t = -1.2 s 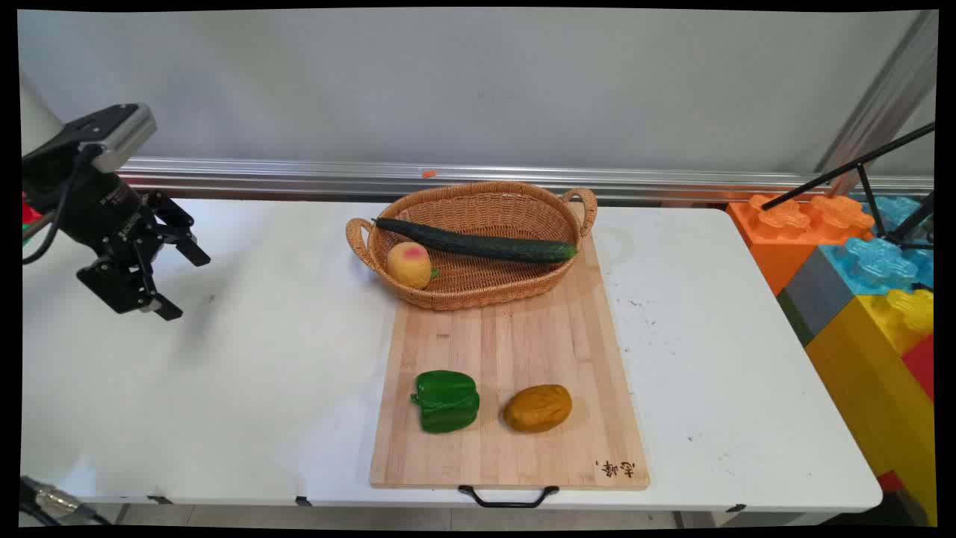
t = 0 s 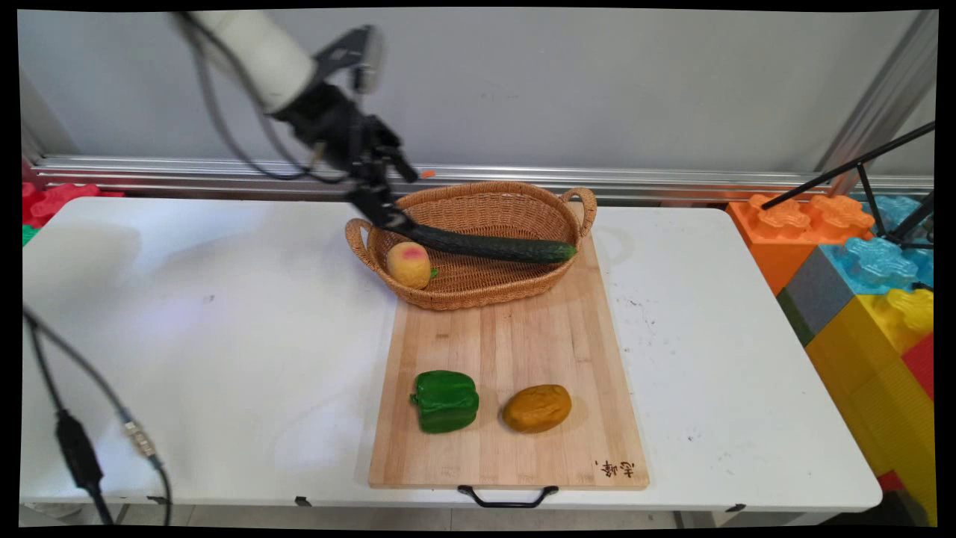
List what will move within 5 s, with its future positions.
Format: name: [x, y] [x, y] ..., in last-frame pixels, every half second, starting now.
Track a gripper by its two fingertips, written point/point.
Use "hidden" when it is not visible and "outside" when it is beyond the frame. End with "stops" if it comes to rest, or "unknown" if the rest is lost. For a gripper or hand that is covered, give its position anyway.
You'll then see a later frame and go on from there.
dark green cucumber: [478, 245] [478, 245] [478, 245] [475, 233] [470, 216] [465, 186] [459, 186] [460, 216] [471, 257] [484, 298] [491, 323]
robot gripper: [403, 226]/[414, 178] [453, 244]/[467, 201] [490, 264]/[498, 229] [498, 259]/[504, 227] [497, 244]/[502, 213] [493, 210]/[499, 181] [487, 211]/[495, 183] [485, 248]/[493, 217] [502, 294]/[510, 260] [531, 327]/[535, 295] [548, 347]/[550, 315]

